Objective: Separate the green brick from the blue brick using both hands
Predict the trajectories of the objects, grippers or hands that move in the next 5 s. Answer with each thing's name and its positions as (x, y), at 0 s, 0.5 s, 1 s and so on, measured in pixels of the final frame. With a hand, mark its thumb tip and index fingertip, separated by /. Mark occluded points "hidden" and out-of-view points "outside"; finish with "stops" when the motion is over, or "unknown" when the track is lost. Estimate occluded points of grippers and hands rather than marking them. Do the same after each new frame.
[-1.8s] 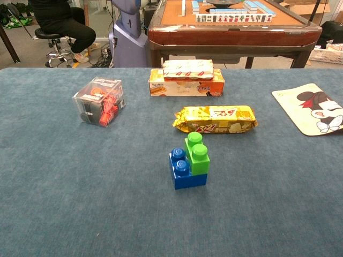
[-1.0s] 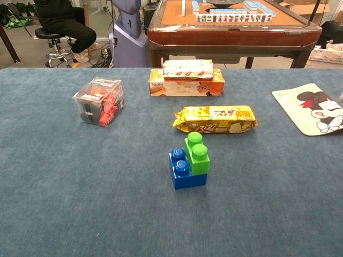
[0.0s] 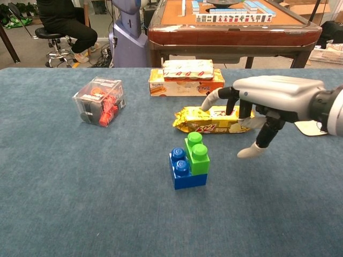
green brick: (197, 154) (197, 154) (197, 154) (196, 151) (196, 150) (198, 151) (198, 149) (195, 127) (189, 98) (177, 82) (163, 75)
blue brick: (188, 169) (188, 169) (188, 169) (187, 167) (186, 167) (188, 167) (187, 164) (182, 143) (173, 114) (161, 98) (148, 90)
left robot hand: outside outside outside outside outside outside outside (0, 153)/(19, 104) (33, 131)/(51, 80) (71, 113)/(84, 57) (93, 109)/(101, 47)
right robot hand: (239, 155)/(204, 109) (214, 165)/(182, 120) (202, 168)/(170, 124) (203, 166)/(174, 123) (205, 166)/(181, 130) (208, 167)/(188, 135) (207, 165)/(190, 132) (204, 146)/(188, 109) (196, 118)/(183, 77) (183, 103)/(173, 61) (169, 97)/(161, 54)

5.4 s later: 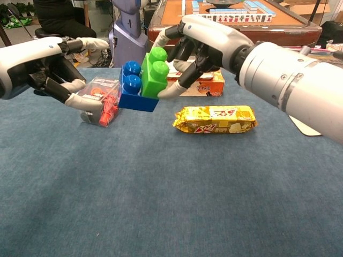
green brick: (154, 73) (143, 77) (130, 81) (123, 82) (125, 82) (125, 82) (125, 80) (125, 75) (137, 75) (169, 98) (189, 126)
blue brick: (138, 88) (128, 92) (117, 96) (116, 98) (116, 98) (115, 99) (113, 100) (112, 104) (109, 114) (104, 137) (95, 157)
left robot hand: (101, 106)/(108, 46) (113, 108)/(118, 49) (116, 110)/(120, 54) (115, 113)/(118, 63) (113, 112)/(119, 69) (113, 112)/(118, 76) (113, 112)/(116, 79) (112, 117)/(115, 83) (107, 130)/(112, 94) (98, 149)/(110, 110) (79, 154)/(95, 104)
right robot hand: (159, 95)/(153, 52) (148, 99)/(143, 55) (134, 102)/(131, 59) (128, 103)/(126, 61) (130, 104)/(128, 61) (129, 104)/(128, 61) (128, 102)/(128, 59) (128, 97)/(130, 53) (140, 98)/(141, 52) (174, 118)/(168, 76) (219, 137)/(198, 88)

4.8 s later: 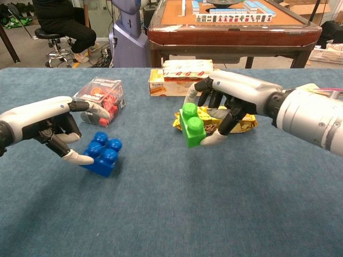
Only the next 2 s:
green brick: (192, 125) (184, 128) (191, 132) stops
blue brick: (101, 154) (86, 161) stops
left robot hand: (93, 161)/(109, 117) (58, 145)/(74, 84) (10, 122)/(23, 56) outside outside
right robot hand: (202, 142)/(186, 106) (245, 129)/(216, 62) (309, 117)/(274, 44) outside outside

